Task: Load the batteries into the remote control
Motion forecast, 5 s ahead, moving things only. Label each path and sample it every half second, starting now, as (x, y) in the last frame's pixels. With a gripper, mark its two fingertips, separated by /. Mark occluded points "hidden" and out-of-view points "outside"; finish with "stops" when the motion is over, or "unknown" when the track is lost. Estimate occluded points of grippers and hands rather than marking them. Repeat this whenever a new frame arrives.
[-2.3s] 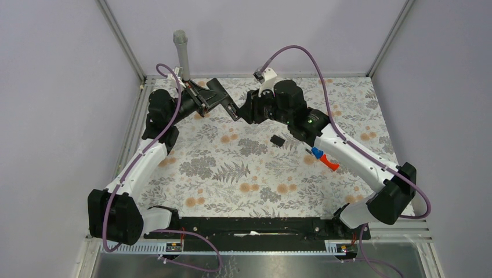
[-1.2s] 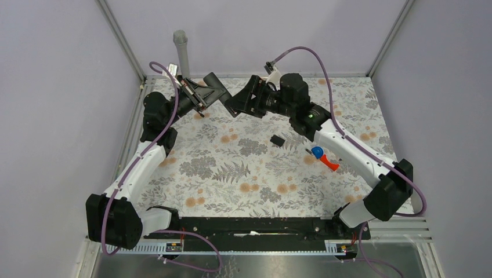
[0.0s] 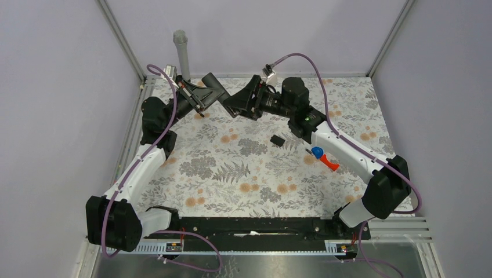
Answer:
black remote control: (221, 94) (219, 101) (215, 107) (212, 110) (211, 109) (210, 108) (213, 111) (218, 116) (238, 127) (244, 129) (244, 129)
small battery: (230, 109) (227, 114) (223, 120) (220, 123) (219, 122) (218, 121) (220, 124) (225, 129) (243, 140) (249, 141) (249, 141)
small battery: (308, 151) (308, 151) (308, 151) (308, 151) hidden hidden hidden (291, 138) (266, 131) hidden hidden
robot's left gripper: (223, 90)/(223, 89) (219, 98)/(220, 98) (215, 105)/(216, 105) (213, 105)/(214, 104) (211, 105)/(212, 104) (211, 104)/(212, 103) (212, 104)/(213, 103) (221, 112)/(222, 111) (242, 124)/(242, 123) (246, 125)/(246, 124) (247, 125)/(247, 124)
robot's right gripper: (224, 101)/(231, 109) (265, 103)/(279, 105) (300, 144)/(313, 141) (298, 142)/(308, 140) (301, 152)/(311, 150) (307, 156)/(310, 155) (307, 154)/(308, 154) (289, 136)/(290, 136) (264, 133)/(265, 133) (259, 143)/(260, 142) (254, 144)/(256, 144)

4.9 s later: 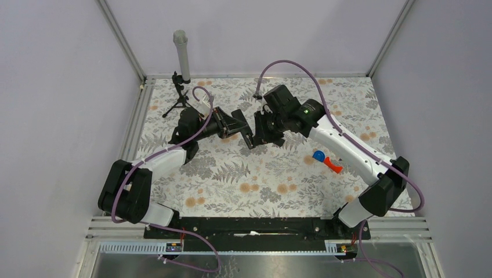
black remote control: (244, 129) (245, 126) (246, 123) (247, 120) (242, 112) (237, 104) stops
small battery: (249, 141) (250, 138) (251, 135) (253, 131) (249, 121) (245, 112) (243, 109) stops
robot's left gripper: (247, 125)/(247, 124) (248, 125)/(248, 124) (248, 125)/(248, 124) (248, 117)/(248, 116) (242, 102)/(241, 100) (239, 98)/(237, 96) stops
robot's right gripper: (255, 144)/(257, 144) (254, 144)/(257, 143) (251, 140)/(257, 138) (243, 123)/(259, 120) (241, 103)/(258, 103) (243, 103)/(257, 106) (245, 98)/(252, 101) (242, 99)/(251, 103) (242, 102)/(249, 105) stops

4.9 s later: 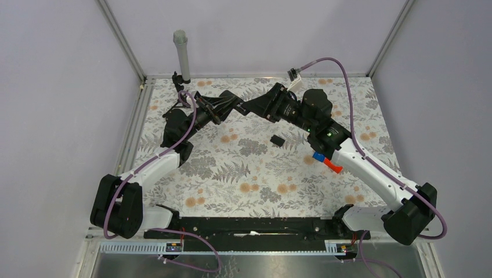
black remote control: (235, 103) (234, 101) (233, 100) (233, 101) (233, 103) (232, 104) (224, 106) (214, 114) stops
small battery: (241, 110) (241, 109) (241, 108) (241, 110) (242, 112) (240, 113) (233, 117) (221, 128) stops
small battery: (244, 108) (243, 107) (243, 106) (244, 108) (244, 110) (243, 111) (235, 115) (223, 126) stops
robot's left gripper: (237, 98)/(235, 96) (237, 97)/(235, 95) (236, 95)/(234, 93) (234, 97)/(233, 95) (234, 99)/(234, 97) (234, 99)/(234, 97) (223, 101)/(223, 100) (215, 110)/(216, 109) stops
robot's right gripper: (244, 103)/(249, 106) (242, 103)/(246, 105) (241, 104)/(244, 105) (242, 101)/(250, 106) (245, 106)/(248, 108) (245, 109)/(246, 110) (254, 106)/(265, 108) (276, 148)/(291, 141) (277, 145)/(288, 138) (275, 144)/(282, 140) (269, 149)/(282, 141)

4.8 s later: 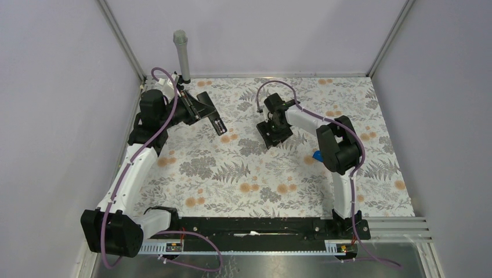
black remote control: (212, 114) (212, 114) (212, 117) (213, 123) (228, 129) (233, 129) stops
small battery: (218, 127) (218, 127) (217, 130) (219, 135) (233, 141) hidden hidden hidden hidden hidden hidden
small battery: (221, 126) (221, 126) (220, 128) (222, 133) (236, 139) hidden hidden hidden hidden hidden hidden
black battery cover: (273, 141) (273, 141) (272, 142) (272, 142) (255, 140) (243, 140) stops
robot's left gripper: (214, 109)/(215, 109) (214, 110)/(215, 109) (214, 110)/(215, 109) (213, 120)/(214, 119) (230, 126)/(230, 125) (235, 124)/(236, 123) stops
robot's right gripper: (269, 148)/(281, 142) (270, 147)/(280, 140) (271, 144)/(277, 140) (272, 145)/(278, 141) (254, 145)/(260, 141) (243, 140)/(250, 135) (243, 143)/(250, 139) stops

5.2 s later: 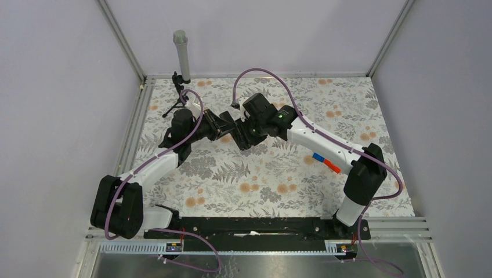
black remote control: (233, 131) (232, 130) (231, 129) (233, 129) (234, 129) (232, 126) (229, 122) (228, 112) (226, 108) (231, 110) (231, 109)
black battery cover: (241, 142) (240, 141) (238, 140) (240, 141) (241, 141) (239, 138) (237, 133) (237, 121) (236, 117) (241, 119) (241, 118)
robot's left gripper: (236, 127)/(236, 126) (236, 126)/(236, 125) (234, 125)/(235, 124) (234, 126)/(234, 124) (237, 126)/(237, 125) (235, 123)/(235, 121) (230, 119)/(231, 117) (229, 108)/(229, 107) (228, 104)/(227, 102) (234, 107)/(234, 105) (235, 105)/(234, 103)
robot's right gripper: (240, 147)/(248, 142) (240, 147)/(247, 143) (237, 145)/(244, 140) (235, 144)/(243, 139) (232, 141)/(239, 136) (225, 141)/(240, 132) (233, 130)/(250, 125) (233, 117)/(245, 122) (233, 112)/(237, 115) stops

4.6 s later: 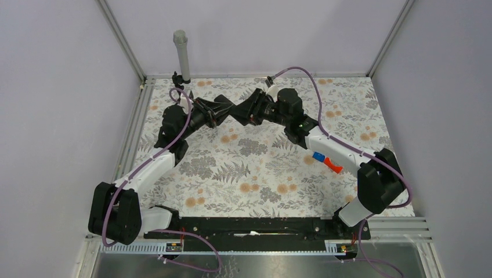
black battery cover: (241, 119) (241, 118) (241, 117) (241, 115) (240, 113) (240, 114) (239, 114) (240, 115) (243, 118) (244, 124) (242, 131)
robot's right gripper: (229, 110)/(233, 113) (230, 110)/(234, 114) (230, 109)/(232, 111) (229, 107)/(230, 109) (227, 104)/(229, 106) (233, 103)/(239, 108) (235, 108)/(238, 110) (233, 106)/(235, 108) (234, 106)/(240, 111) (238, 121)/(241, 120) (238, 122)/(239, 121)

